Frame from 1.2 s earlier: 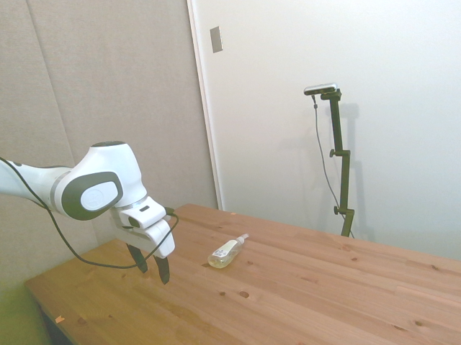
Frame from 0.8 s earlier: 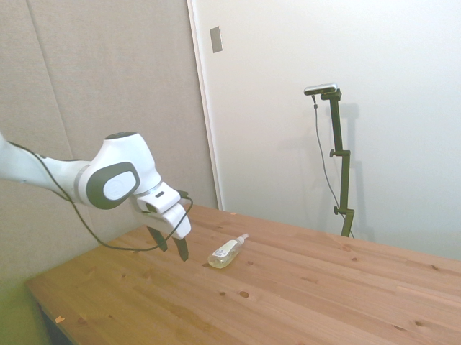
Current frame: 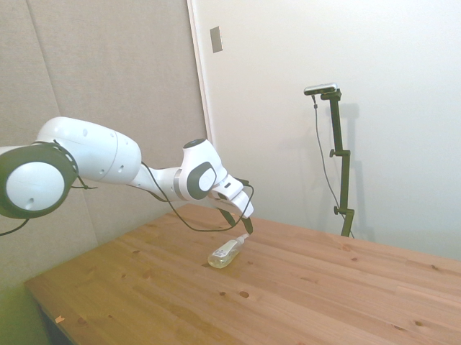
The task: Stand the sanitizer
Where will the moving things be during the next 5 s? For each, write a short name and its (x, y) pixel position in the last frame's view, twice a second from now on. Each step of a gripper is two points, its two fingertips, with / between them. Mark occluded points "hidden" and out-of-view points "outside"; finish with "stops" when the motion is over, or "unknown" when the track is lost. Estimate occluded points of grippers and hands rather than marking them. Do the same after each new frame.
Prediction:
clear sanitizer pump bottle: (226, 252) (226, 252) (227, 252) (229, 253) (232, 244) (236, 229) (229, 228) (220, 239) stops
gripper: (249, 230)/(234, 223) (254, 242)/(240, 235) (253, 244)/(239, 237) (254, 245)/(244, 240) (255, 240)/(251, 237) (245, 205)/(243, 203) (227, 208)/(225, 206) (219, 218)/(218, 216) (218, 221)/(216, 218) (210, 229)/(203, 222) (194, 250)/(179, 243)

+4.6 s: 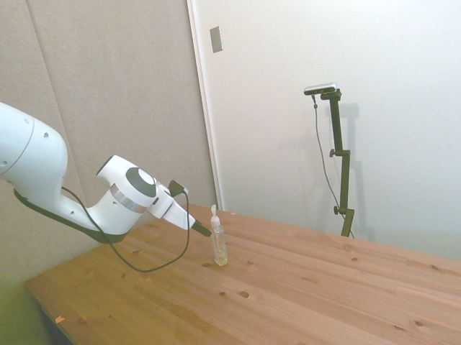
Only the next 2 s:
gripper: (205, 235)/(197, 228) (193, 251)/(177, 245) (181, 249)/(160, 245) (167, 255)/(147, 252) (166, 254)/(145, 251)

